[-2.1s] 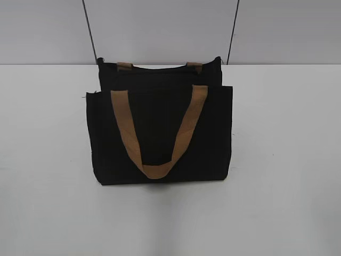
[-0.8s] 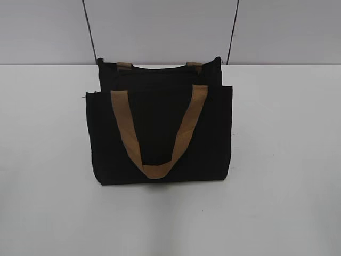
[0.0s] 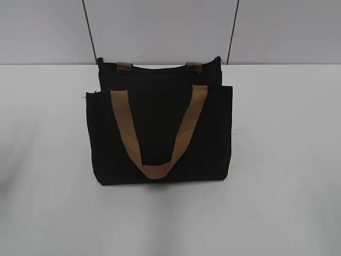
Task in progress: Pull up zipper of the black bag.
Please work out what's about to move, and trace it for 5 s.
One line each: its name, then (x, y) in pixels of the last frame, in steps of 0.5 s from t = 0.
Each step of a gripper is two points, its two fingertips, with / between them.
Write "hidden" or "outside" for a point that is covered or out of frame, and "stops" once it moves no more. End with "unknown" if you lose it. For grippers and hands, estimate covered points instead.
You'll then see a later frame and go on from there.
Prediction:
robot's left gripper: outside (47, 100)/(56, 104) (79, 128)/(85, 132) (90, 139)/(96, 147) (101, 131)/(106, 141) (110, 129)/(114, 138) (112, 125)/(115, 131) (112, 131)/(113, 132) (110, 130)/(112, 136) (110, 133)/(111, 134) (92, 102)/(92, 102)

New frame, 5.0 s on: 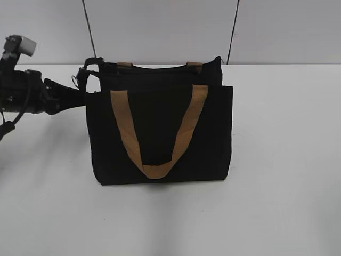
robot's left gripper: (90, 99)/(91, 99) (67, 56)/(67, 57) (61, 44)/(62, 45) (63, 35)/(64, 36) (63, 35)/(64, 36) (63, 35)/(64, 35) (62, 29)/(63, 29) stops
robot's right gripper: outside outside outside outside outside outside outside (261, 53)/(285, 33) (116, 86)/(141, 61) (77, 99)/(105, 78) (78, 105)/(106, 86)

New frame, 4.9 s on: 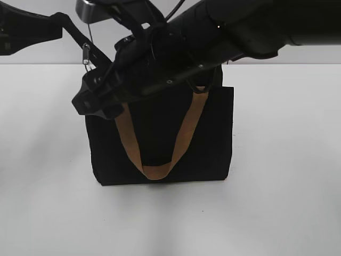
robot's left gripper: (62, 28)/(63, 29) (62, 28)/(63, 29) (62, 28)/(63, 29) (62, 28)/(63, 29) (62, 28)/(62, 29) (61, 28)/(62, 29) (61, 28)/(62, 29) (62, 28)/(62, 29) (62, 29)/(62, 29) (59, 23)/(60, 23) (52, 15)/(53, 16)
robot's right gripper: (77, 104)/(106, 85) (80, 104)/(109, 85) (70, 89)/(100, 73) (74, 83)/(96, 71) (67, 83)/(88, 71) (73, 77)/(86, 70) (79, 74)/(82, 72) (79, 80)/(79, 80) (109, 62)/(109, 62) (130, 75)/(130, 75) (142, 78)/(142, 78)

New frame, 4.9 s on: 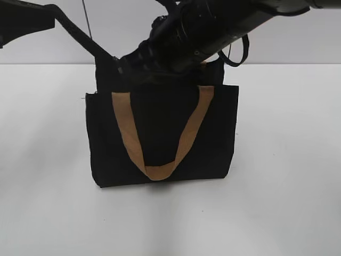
robot's left gripper: (52, 15)/(53, 16) (51, 15)/(52, 15) (51, 15)/(51, 16) (50, 15)/(51, 16) (42, 22)/(49, 28) outside/(23, 24) outside outside/(5, 59) outside/(21, 80) outside outside
robot's right gripper: (136, 78)/(136, 78) (168, 74)/(168, 74) (211, 71)/(211, 71) (227, 69)/(227, 69) (225, 57)/(243, 54) (229, 45)/(252, 38) (232, 50)/(254, 42) (275, 69)/(301, 64) (322, 85)/outside outside outside

